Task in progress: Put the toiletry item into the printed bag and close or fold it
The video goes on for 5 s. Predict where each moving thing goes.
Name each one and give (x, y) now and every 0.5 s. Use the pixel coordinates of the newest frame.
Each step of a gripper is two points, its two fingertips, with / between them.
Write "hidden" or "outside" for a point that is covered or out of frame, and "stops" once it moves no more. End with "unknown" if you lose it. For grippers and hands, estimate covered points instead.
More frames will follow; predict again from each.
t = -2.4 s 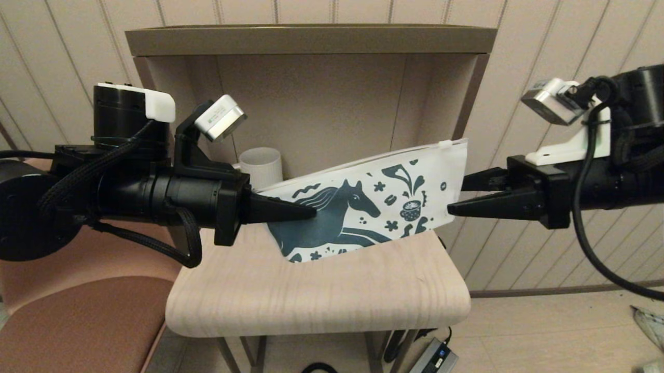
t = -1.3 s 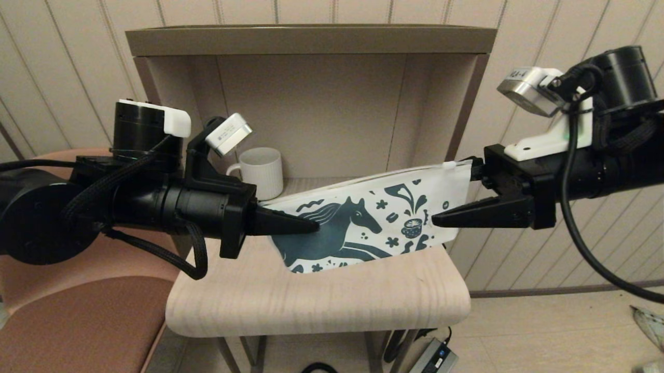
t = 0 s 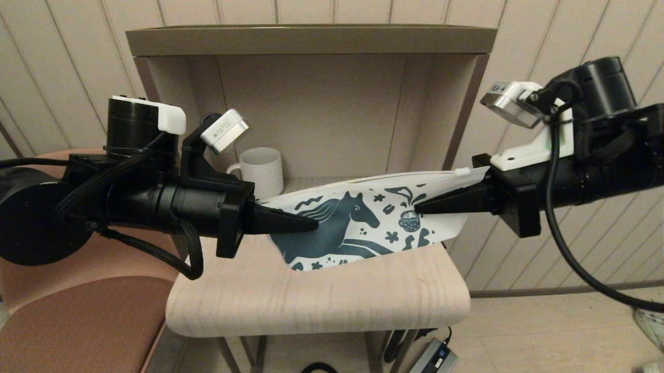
white zipper bag with horse print: (367, 218) (368, 214) (366, 227) (335, 263) (323, 260) (310, 257) (300, 255) (295, 255) (292, 253) (289, 250) (288, 247)
robot's left gripper: (318, 220)/(318, 221) (317, 217)/(320, 226) (298, 188)/(305, 210) (304, 178)/(298, 211) (334, 181)/(335, 215) (345, 166)/(350, 197) (351, 173)/(358, 205) stops
robot's right gripper: (417, 210)/(417, 208) (419, 211)/(418, 209) (417, 224)/(417, 222) (389, 254)/(388, 252) (371, 238)/(371, 237) (354, 244)/(354, 243) (346, 242)/(346, 241) (343, 242)/(343, 241) (341, 240)/(341, 239) (336, 238)/(336, 237) (334, 236)/(334, 235)

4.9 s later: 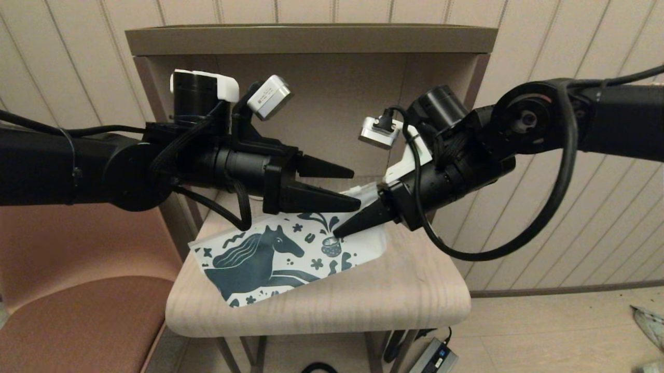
white zipper bag with horse print: (288, 248) (287, 245) (287, 242) (287, 242) (297, 238) (305, 235) (305, 235) (304, 234) (310, 233) (316, 233) (321, 231)
robot's left gripper: (353, 171)/(361, 201) (353, 174)/(360, 202) (356, 183)/(357, 188) (359, 187)/(359, 188) (356, 181)/(357, 182) (353, 179)/(354, 180) (354, 177)/(354, 178) (353, 173)/(355, 176) (348, 164)/(358, 181) (332, 144)/(344, 164) (331, 140)/(344, 162)
robot's right gripper: (335, 236)/(335, 236) (331, 233)/(332, 233) (330, 233)/(331, 232) (331, 232)/(332, 231) (337, 230)/(337, 229) (341, 227)/(341, 227) (339, 230)/(339, 229) (338, 232)/(338, 231) (339, 234)/(339, 233) (349, 219)/(350, 217) (356, 229)/(356, 227)

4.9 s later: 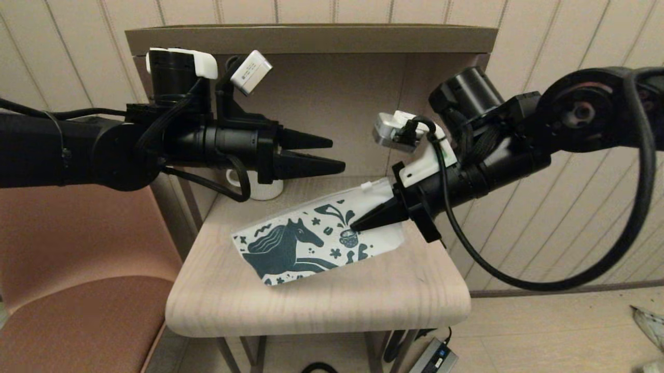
white zipper bag with horse print: (321, 232) (321, 221) (316, 215) (310, 210) (306, 205) (302, 202) (300, 200) stops
robot's left gripper: (331, 140)/(344, 162) (331, 140)/(344, 163) (331, 138)/(345, 161) (330, 138)/(344, 162) (331, 141)/(345, 165) (333, 143)/(347, 167) (332, 145)/(347, 171) (332, 144)/(347, 170) (338, 151)/(344, 160) (341, 157)/(342, 158) (341, 159)/(342, 160)
robot's right gripper: (353, 228)/(353, 227) (359, 217)/(359, 215) (348, 214)/(348, 212) (343, 208)/(343, 206) (336, 203)/(336, 201) (333, 200)/(333, 198) stops

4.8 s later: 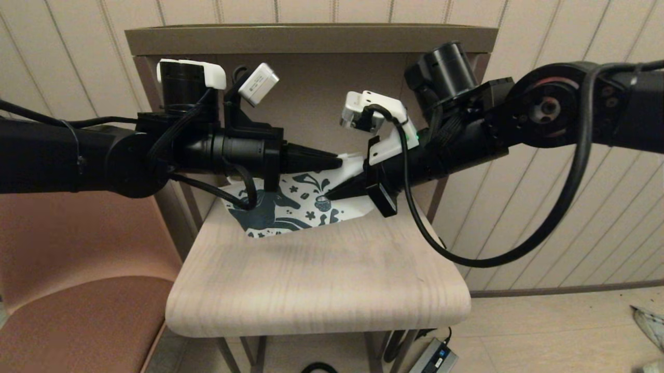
white zipper bag with horse print: (299, 194) (302, 201) (302, 202) (301, 199) (298, 201) (295, 204) stops
robot's left gripper: (341, 158)/(342, 159) (336, 162)/(337, 163) (329, 161)/(330, 162) (329, 153)/(331, 157) (328, 150)/(337, 167) (328, 148)/(339, 170) (328, 151)/(337, 169) (332, 158)/(333, 159) (333, 158)/(333, 158) (331, 155)/(335, 168) (330, 152)/(336, 171)
robot's right gripper: (327, 198)/(327, 196) (331, 197)/(332, 195) (333, 196)/(333, 194) (332, 199)/(332, 197) (330, 201)/(330, 199) (324, 205)/(325, 203) (323, 205)/(323, 203) (323, 205)/(323, 203) (323, 206)/(323, 204) stops

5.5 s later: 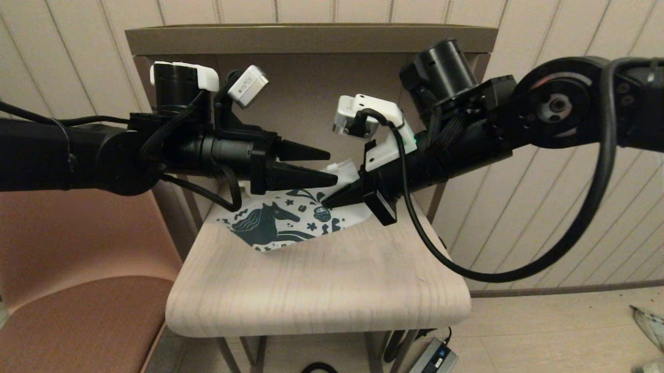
robot's left gripper: (329, 153)/(337, 176) (331, 158)/(335, 171) (334, 166)/(334, 167) (332, 167)/(332, 168) (330, 167)/(330, 168) (330, 167)/(330, 168) (330, 164)/(330, 165) stops
robot's right gripper: (323, 205)/(324, 203) (323, 205)/(323, 203) (322, 207)/(322, 205) (325, 202)/(325, 200) (329, 198)/(330, 197) (333, 197)/(334, 195) (332, 200)/(332, 198) (327, 202)/(328, 200) (329, 198)/(329, 196) (330, 196)/(331, 194) (328, 203)/(328, 201)

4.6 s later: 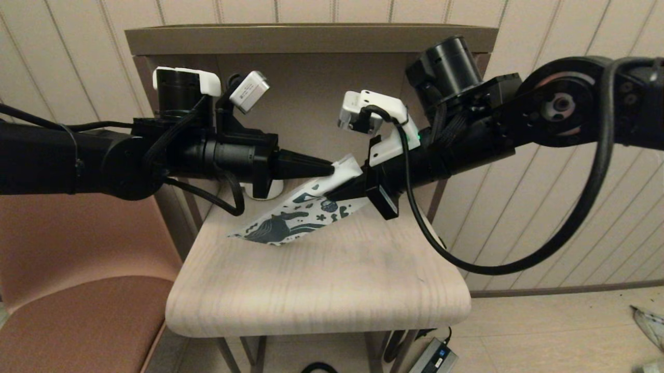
white zipper bag with horse print: (301, 205) (297, 204) (299, 209) (298, 209) (295, 209) (291, 208) (296, 206) (303, 202) (308, 200) (315, 198) (322, 200)
robot's left gripper: (330, 164)/(330, 165) (329, 160)/(331, 164) (327, 155)/(333, 173) (328, 155)/(336, 179) (330, 158)/(334, 171) (332, 166)/(332, 167) (332, 167)/(332, 168) (332, 168)/(332, 169) (332, 172)/(332, 173) stops
robot's right gripper: (330, 197)/(330, 196) (328, 204)/(328, 202) (327, 205)/(327, 203) (325, 204)/(326, 202) (320, 204)/(320, 202) (320, 206)/(320, 204) (328, 194)/(329, 192) (335, 188)/(336, 187) (341, 184)/(341, 183) (349, 178)/(350, 176) (358, 181)/(358, 179)

